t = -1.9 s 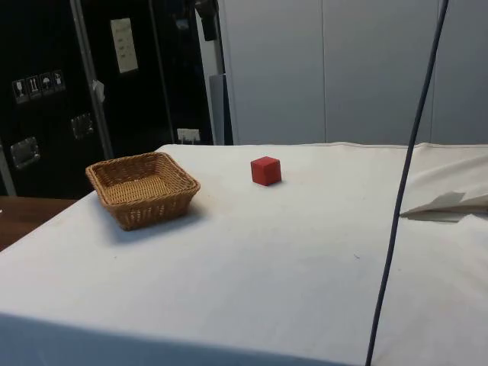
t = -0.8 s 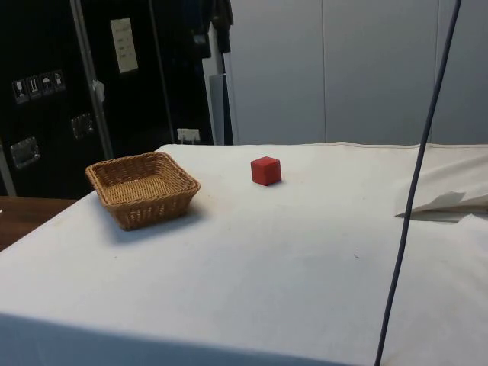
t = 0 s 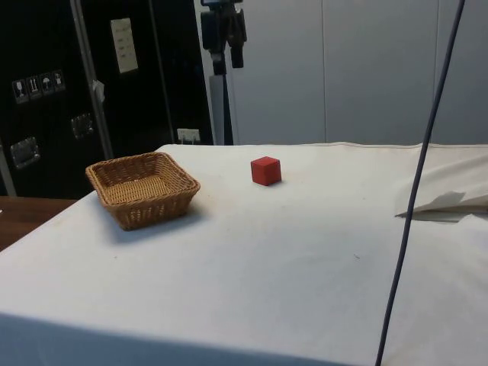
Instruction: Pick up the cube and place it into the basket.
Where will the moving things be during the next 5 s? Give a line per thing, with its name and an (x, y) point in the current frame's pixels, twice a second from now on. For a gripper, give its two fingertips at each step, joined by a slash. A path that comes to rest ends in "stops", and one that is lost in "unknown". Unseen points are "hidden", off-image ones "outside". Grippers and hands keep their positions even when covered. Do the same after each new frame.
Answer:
black two-finger gripper: (220, 74)/(238, 67) (228, 85)/(245, 77) (233, 97)/(250, 88) (233, 107)/(252, 97) (235, 115)/(257, 104) (238, 122)/(262, 109) (242, 128)/(267, 115) (248, 133)/(273, 119) (252, 140)/(277, 125) (252, 146)/(278, 131) (254, 153)/(281, 138)

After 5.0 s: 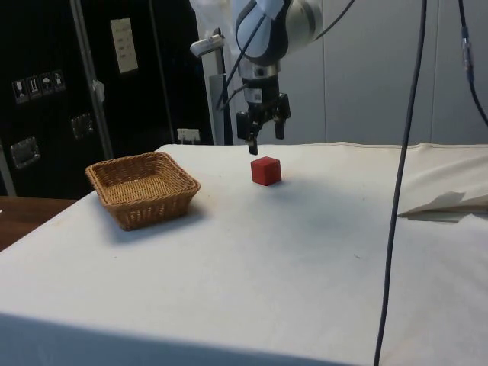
red cube: (266, 171) (266, 171) (266, 171) (266, 171) (266, 171) (266, 171) (264, 172) (260, 166) (257, 158) (254, 147) (250, 136)
black two-finger gripper: (254, 153)/(281, 138) (254, 160)/(281, 144) (254, 166)/(282, 150) (250, 172)/(279, 155) (250, 175)/(280, 159) (248, 179)/(279, 163) (249, 181)/(274, 165) (248, 176)/(270, 158) (246, 169)/(266, 151) (242, 157)/(263, 140) (239, 146)/(260, 129)

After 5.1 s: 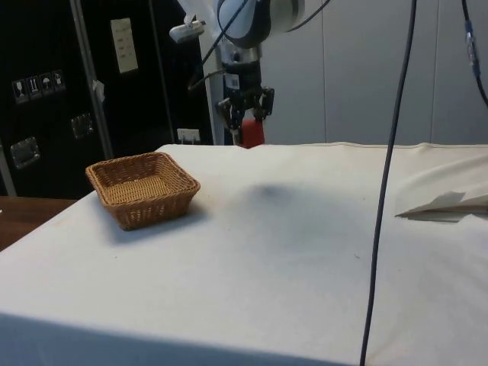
red cube: (249, 133) (245, 121) (241, 108) (236, 95) (224, 85) (213, 78) (200, 75) (188, 74) (176, 74) (165, 75) (153, 77)
black two-finger gripper: (238, 143)/(259, 127) (234, 130)/(256, 114) (229, 117)/(251, 101) (223, 103)/(246, 89) (213, 92)/(236, 79) (201, 85)/(225, 72) (189, 82)/(213, 68) (176, 82)/(200, 68) (164, 82)/(188, 68) (153, 84)/(176, 69) (142, 86)/(164, 71)

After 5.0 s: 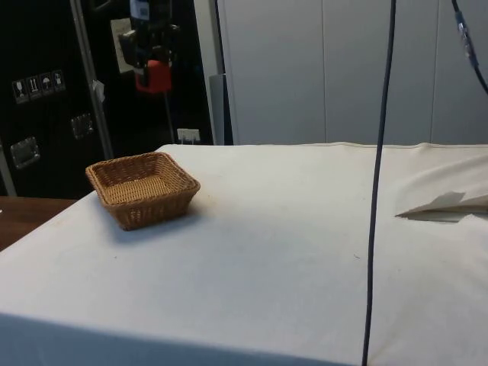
red cube: (154, 77) (143, 81) (137, 88) (136, 103) (135, 117) (135, 131) (136, 144) (137, 157) (138, 170) (138, 180) (138, 186)
black two-finger gripper: (143, 85)/(165, 71) (133, 90)/(154, 74) (128, 98)/(149, 82) (127, 113)/(147, 96) (125, 127)/(146, 110) (125, 141)/(145, 124) (126, 154)/(146, 137) (127, 167)/(147, 150) (128, 180)/(148, 162) (128, 190)/(149, 172) (125, 193)/(150, 175)

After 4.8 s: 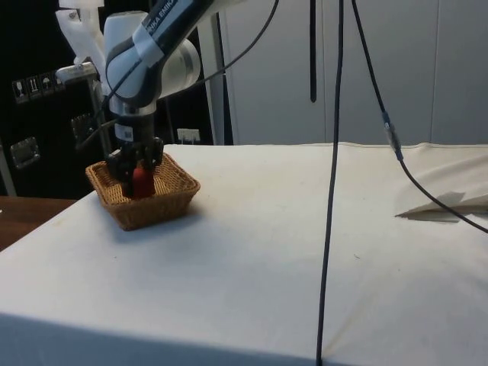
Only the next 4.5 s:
black two-finger gripper: (127, 195)/(149, 176) (122, 190)/(150, 173) (116, 184)/(150, 170) (118, 175)/(153, 162) (123, 167)/(158, 154) (134, 160)/(168, 147) (144, 152)/(178, 140) (153, 145)/(186, 133) (160, 135)/(195, 124) (168, 124)/(201, 114)

